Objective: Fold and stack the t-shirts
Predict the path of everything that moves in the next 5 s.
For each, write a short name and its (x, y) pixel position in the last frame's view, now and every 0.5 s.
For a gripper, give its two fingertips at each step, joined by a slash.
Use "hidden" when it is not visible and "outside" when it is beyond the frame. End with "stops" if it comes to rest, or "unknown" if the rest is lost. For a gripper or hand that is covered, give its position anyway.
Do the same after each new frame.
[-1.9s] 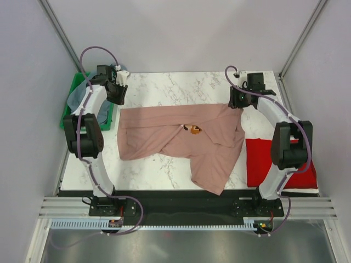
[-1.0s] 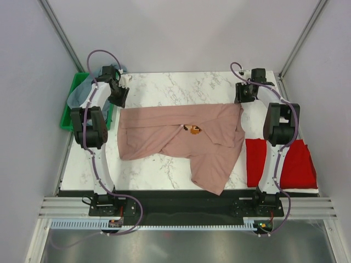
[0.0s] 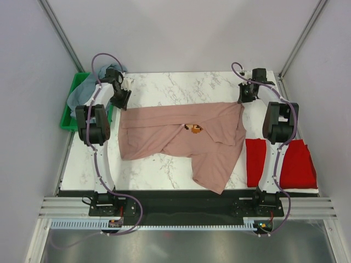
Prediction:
pink t-shirt: (189, 137) (190, 133) (188, 118) (185, 93) (191, 104) (195, 136) (197, 134) (195, 122) (195, 114) stops
robot's left gripper: (121, 108)/(126, 110) (125, 110)/(125, 110) (122, 95)/(122, 95) (110, 72)/(110, 72) (95, 75)/(95, 75) (104, 85)/(104, 85) (135, 105)/(135, 105) (134, 91)/(134, 91) (130, 87)/(133, 88) (127, 75)/(133, 77) (137, 120)/(141, 120)
robot's right gripper: (239, 102)/(239, 102) (239, 102)/(239, 102) (243, 87)/(243, 87) (260, 60)/(260, 60) (288, 63)/(288, 63) (280, 80)/(280, 80) (247, 99)/(247, 99) (245, 86)/(245, 86) (242, 81)/(242, 81) (245, 70)/(254, 69) (229, 113)/(236, 111)

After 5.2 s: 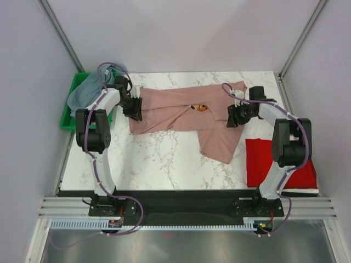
robot's left gripper: (138, 120)/(142, 120) (139, 118)/(141, 119) (136, 118)/(138, 118) (138, 119)/(140, 119) (140, 119)/(140, 119) (137, 115)/(137, 115) (130, 108)/(130, 108) (129, 109)/(129, 109) (127, 106)/(128, 106) (122, 100)/(126, 101) (143, 124)/(147, 126)
robot's right gripper: (227, 126)/(233, 123) (228, 129)/(234, 126) (229, 130)/(234, 127) (228, 130)/(234, 127) (229, 130)/(234, 126) (231, 134)/(236, 131) (233, 134)/(237, 130) (235, 135)/(239, 131) (236, 135)/(240, 131) (236, 130)/(241, 126) (234, 125)/(239, 120)

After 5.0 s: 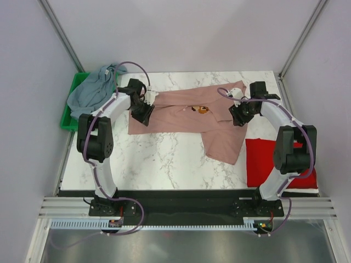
pink t-shirt: (195, 114) (195, 114) (195, 114) (195, 114) (195, 114) (195, 114) (195, 114) (194, 112) (193, 107) stops
robot's left gripper: (144, 123)/(147, 125) (139, 125)/(143, 128) (136, 124)/(140, 127) (135, 123)/(139, 126) (131, 127)/(135, 129) (128, 131)/(133, 133) (131, 134)/(132, 134) (131, 129)/(131, 129) (133, 113)/(133, 113) (132, 110)/(132, 110) (128, 109)/(128, 109)
robot's right gripper: (234, 124)/(239, 119) (240, 152)/(240, 143) (233, 163)/(230, 156) (234, 166)/(230, 160) (232, 163)/(232, 163) (232, 161)/(232, 161) (232, 160)/(232, 160) (238, 132)/(238, 132) (240, 102)/(240, 102) (240, 91)/(240, 91) (239, 82)/(239, 82)

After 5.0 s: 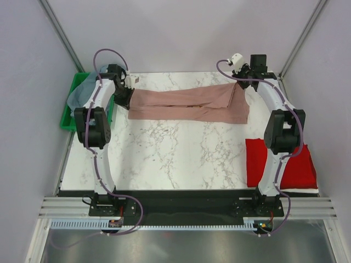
robot's left gripper: (128, 109)/(128, 109) (129, 107)/(129, 107) (124, 98)/(128, 99) (141, 108)/(143, 109) (139, 112)/(141, 113) (139, 112)/(141, 112) (139, 112)/(141, 112) (138, 111)/(140, 112) (138, 111)/(140, 112) (137, 107)/(139, 108) (133, 110)/(137, 115)
robot's right gripper: (238, 82)/(238, 82) (237, 78)/(237, 78) (230, 76)/(235, 72) (226, 92)/(232, 88) (221, 102)/(227, 98) (220, 103)/(226, 98) (219, 104)/(223, 101) (221, 101)/(221, 101) (213, 87)/(213, 87) (208, 81)/(214, 76) (214, 88)/(221, 83)

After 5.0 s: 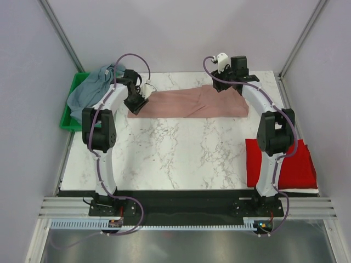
pink t-shirt: (191, 102) (191, 105) (190, 110) (188, 121) (183, 129) (182, 129) (182, 129) (186, 130) stops
robot's left gripper: (134, 110)/(137, 114) (135, 115)/(136, 116) (141, 132)/(141, 132) (152, 159)/(152, 159) (165, 161)/(166, 166) (168, 154)/(169, 157) (167, 157)/(168, 160) (184, 162)/(185, 164) (200, 161)/(201, 165) (188, 154)/(190, 158) (189, 159)/(190, 162)
robot's right gripper: (214, 86)/(221, 81) (215, 101)/(222, 96) (221, 103)/(228, 98) (217, 100)/(223, 95) (204, 91)/(210, 86) (220, 91)/(228, 86) (213, 104)/(220, 100) (206, 97)/(212, 93) (195, 92)/(202, 88) (198, 89)/(204, 84) (195, 99)/(201, 95)

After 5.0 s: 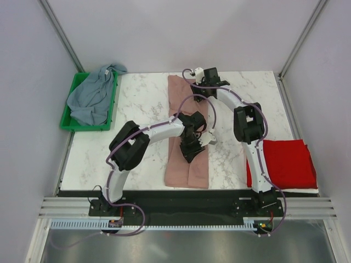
pink t-shirt: (188, 132) (188, 132) (189, 132) (189, 132) (189, 132) (189, 132) (189, 127) (189, 118) (188, 111) (187, 106) (187, 102)
robot's left gripper: (189, 159)/(190, 162) (189, 157)/(191, 160) (163, 135)/(169, 137) (155, 168)/(164, 165) (163, 178)/(170, 175) (170, 180)/(174, 179) (172, 175)/(172, 175) (171, 145)/(171, 145) (174, 126)/(174, 126) (171, 114)/(171, 114) (171, 109)/(171, 109)
robot's right gripper: (195, 99)/(201, 95) (192, 97)/(199, 93) (212, 95)/(222, 93) (211, 166)/(219, 170) (206, 173)/(213, 178) (207, 178)/(210, 180) (210, 177)/(210, 177) (210, 146)/(210, 146) (206, 122)/(206, 122) (203, 113)/(203, 113) (202, 105)/(202, 105)

